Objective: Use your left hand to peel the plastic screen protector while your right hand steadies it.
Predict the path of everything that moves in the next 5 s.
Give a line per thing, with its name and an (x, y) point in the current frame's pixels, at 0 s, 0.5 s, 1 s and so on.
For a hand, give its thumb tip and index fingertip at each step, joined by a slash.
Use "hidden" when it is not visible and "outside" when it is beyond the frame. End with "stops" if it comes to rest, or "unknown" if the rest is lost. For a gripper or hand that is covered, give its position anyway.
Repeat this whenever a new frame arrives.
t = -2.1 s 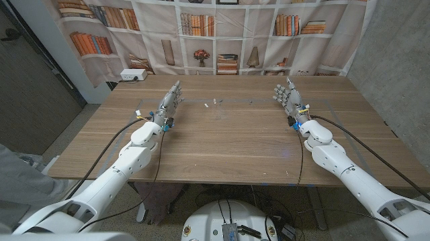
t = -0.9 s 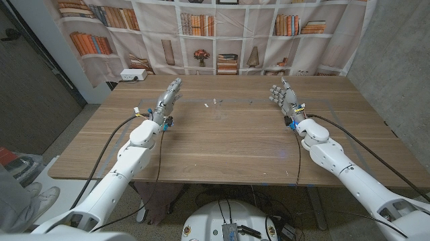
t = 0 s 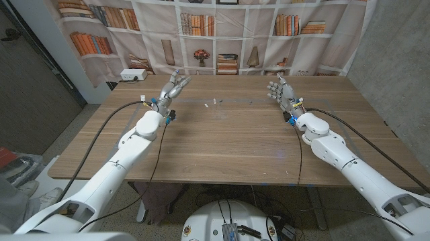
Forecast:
left hand: (190, 78)/(178, 70) (195, 80)/(181, 68) (199, 81)/(188, 70) (201, 82)/(192, 69) (203, 85)/(196, 71) (204, 87)/(198, 72) (205, 88)/(202, 73) (206, 90)/(205, 77) (207, 93)/(208, 80) (209, 96)/(211, 83) (212, 99)/(212, 84)

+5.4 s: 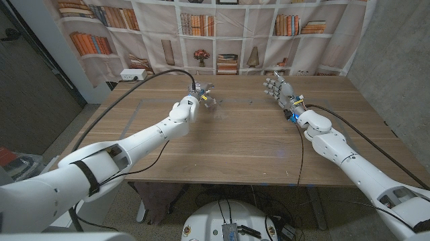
left hand: (214, 101)/(214, 86) (216, 102)/(215, 88) (216, 102)/(215, 89) (215, 102)/(215, 90) (216, 102)/(216, 91) (217, 103)/(217, 93) (217, 103)/(217, 94) (218, 103)/(219, 94) (219, 103)/(221, 94) (221, 99)/(223, 89) (222, 94)/(223, 83)

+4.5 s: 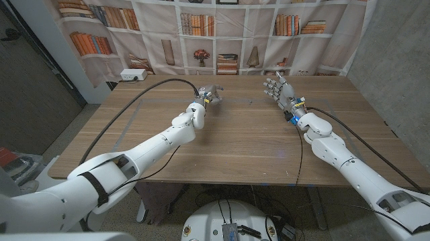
clear plastic screen protector: (216, 107) (220, 104) (225, 100) (229, 95) (233, 90) (236, 86) (238, 83) stops
left hand: (221, 99)/(223, 89) (222, 94)/(223, 83) (222, 88)/(221, 76) (221, 82)/(218, 71) (222, 78)/(218, 66) (224, 76)/(218, 65) stops
right hand: (277, 72)/(267, 79) (277, 72)/(267, 80) (276, 73)/(267, 80) (275, 74)/(268, 80) (273, 75)/(268, 80) (270, 76)/(268, 80) (268, 78)/(267, 85) (264, 82)/(271, 82) (260, 84)/(269, 80) (256, 85)/(266, 78) (251, 85)/(262, 75)

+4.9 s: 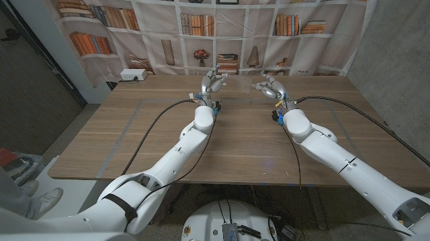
left hand: (226, 76)/(219, 66) (228, 76)/(220, 66) (230, 76)/(222, 66) (232, 76)/(224, 66) (233, 76)/(225, 66) (233, 76)/(226, 66) (233, 77)/(226, 66) (233, 78)/(228, 66) (235, 79)/(229, 68) stops
right hand: (252, 85)/(263, 75) (248, 84)/(259, 72) (245, 83)/(256, 71) (246, 83)/(256, 71) (249, 84)/(257, 72) (250, 86)/(257, 73) (249, 87)/(257, 74) (248, 87)/(255, 74) (246, 87)/(253, 74) (247, 88)/(254, 75) (250, 88)/(258, 76)

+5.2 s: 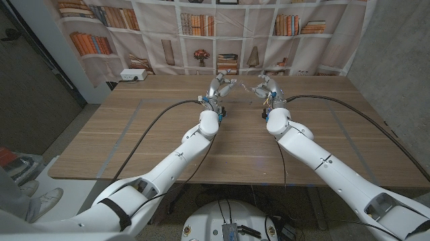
clear plastic screen protector: (243, 89) (243, 89) (244, 90) (246, 91) (247, 92) (247, 93) (248, 94) (249, 94) stops
left hand: (236, 81)/(230, 70) (237, 82)/(231, 71) (238, 83)/(232, 72) (240, 83)/(234, 72) (240, 83)/(234, 73) (241, 85)/(235, 73) (244, 86)/(237, 74) stops

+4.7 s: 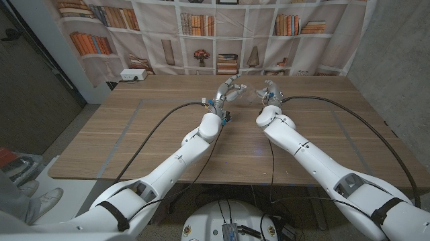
clear plastic screen protector: (251, 96) (250, 97) (250, 98) (249, 98) (247, 100) (243, 98) (243, 94) (243, 91) (242, 89) (243, 87) (244, 85)
left hand: (246, 87)/(241, 75) (244, 87)/(239, 75) (243, 87)/(237, 74) (242, 86)/(235, 74) (242, 86)/(234, 74) (242, 86)/(234, 74) (241, 82)/(235, 69) (241, 78)/(235, 64) (241, 75)/(235, 61) (241, 73)/(235, 60) (241, 71)/(234, 57)
right hand: (257, 91)/(265, 82) (258, 91)/(266, 81) (259, 90)/(268, 80) (259, 90)/(268, 80) (257, 87)/(267, 81) (259, 88)/(269, 83) (261, 90)/(270, 85) (262, 92)/(271, 87) (259, 95)/(269, 90) (256, 96)/(267, 91) (254, 96)/(264, 94)

